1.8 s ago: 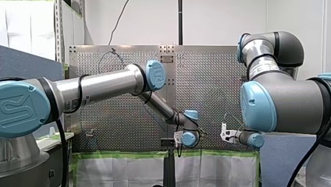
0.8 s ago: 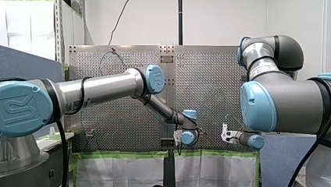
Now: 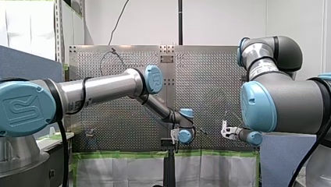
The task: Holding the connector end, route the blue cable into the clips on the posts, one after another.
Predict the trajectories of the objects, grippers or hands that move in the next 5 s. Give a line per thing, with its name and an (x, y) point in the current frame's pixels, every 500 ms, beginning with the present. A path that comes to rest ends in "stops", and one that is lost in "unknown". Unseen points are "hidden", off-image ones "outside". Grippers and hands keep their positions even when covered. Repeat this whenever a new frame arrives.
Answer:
robot's left gripper: (194, 130) (194, 132) (193, 136) (199, 130) (200, 142) (204, 139) (204, 136) (204, 136) (204, 136) (202, 136) (201, 126)

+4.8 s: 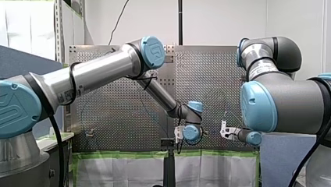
robot's left gripper: (201, 131) (202, 118) (198, 104) (190, 96) (183, 92) (176, 84) (166, 78) (158, 90) (147, 105) (134, 119) (133, 120)
robot's right gripper: (224, 131) (224, 131) (224, 131) (223, 131) (223, 132) (223, 132) (223, 132) (223, 132) (226, 130) (232, 119) (229, 116)

